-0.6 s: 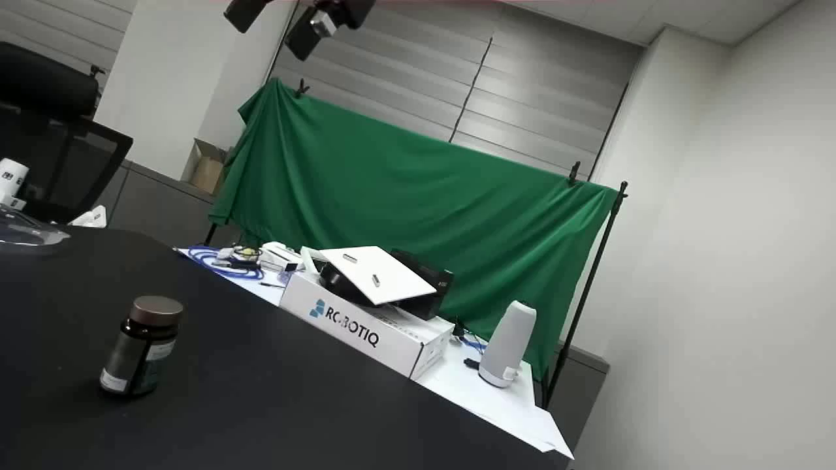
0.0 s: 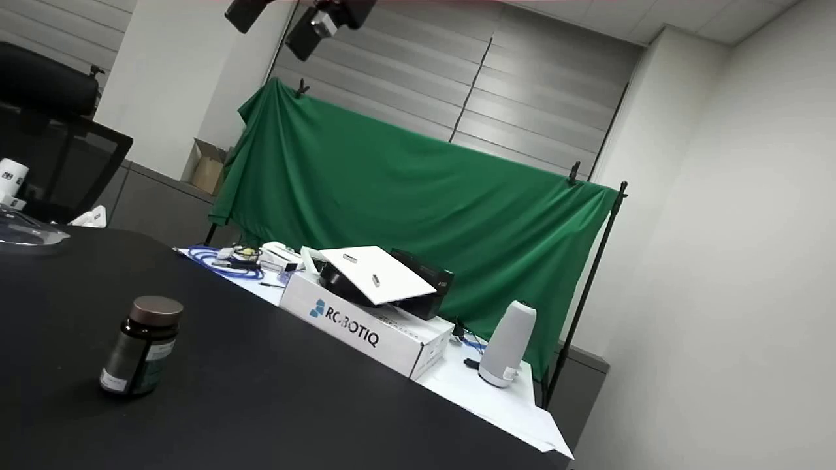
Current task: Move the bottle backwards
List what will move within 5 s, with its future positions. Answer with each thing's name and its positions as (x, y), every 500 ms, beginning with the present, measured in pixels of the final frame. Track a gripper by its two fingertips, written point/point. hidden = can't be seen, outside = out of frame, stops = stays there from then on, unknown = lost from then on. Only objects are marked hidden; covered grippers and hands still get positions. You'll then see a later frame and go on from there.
gripper: (295, 53)/(239, 28) (317, 100)/(263, 76) (282, 185)/(230, 161) (247, 250)/(193, 226) (220, 281)/(165, 256) (202, 290)/(147, 266) (200, 291)/(144, 267) (178, 297)/(119, 273) (201, 304)/(138, 285) (191, 310)/(132, 288) (185, 315)/(128, 291)

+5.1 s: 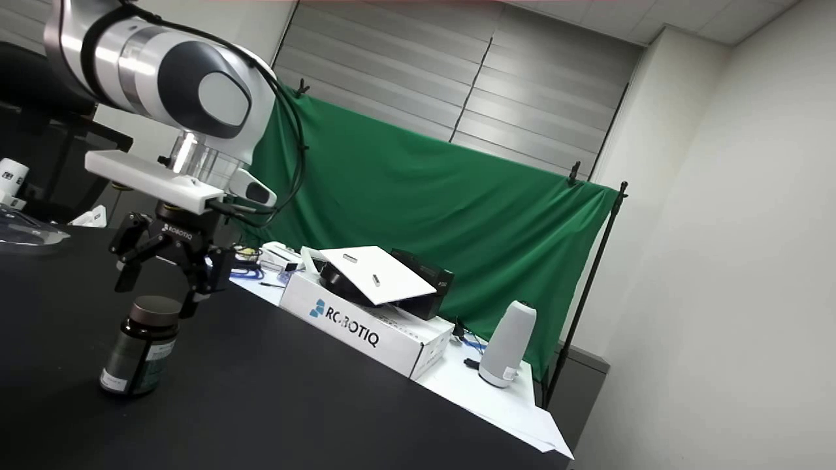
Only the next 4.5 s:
dark pill bottle with brown cap: (141, 346) (135, 347) (148, 339) (189, 319) (229, 323) (253, 331) (283, 328) (314, 323) (331, 337) (338, 347)
gripper: (184, 316)/(127, 292) (171, 323)/(134, 307) (170, 317)/(132, 302) (219, 293)/(180, 281) (271, 300)/(238, 290) (280, 310)/(247, 301) (285, 309)/(253, 300) (333, 303)/(306, 295) (350, 323)/(325, 314) (361, 332)/(333, 322)

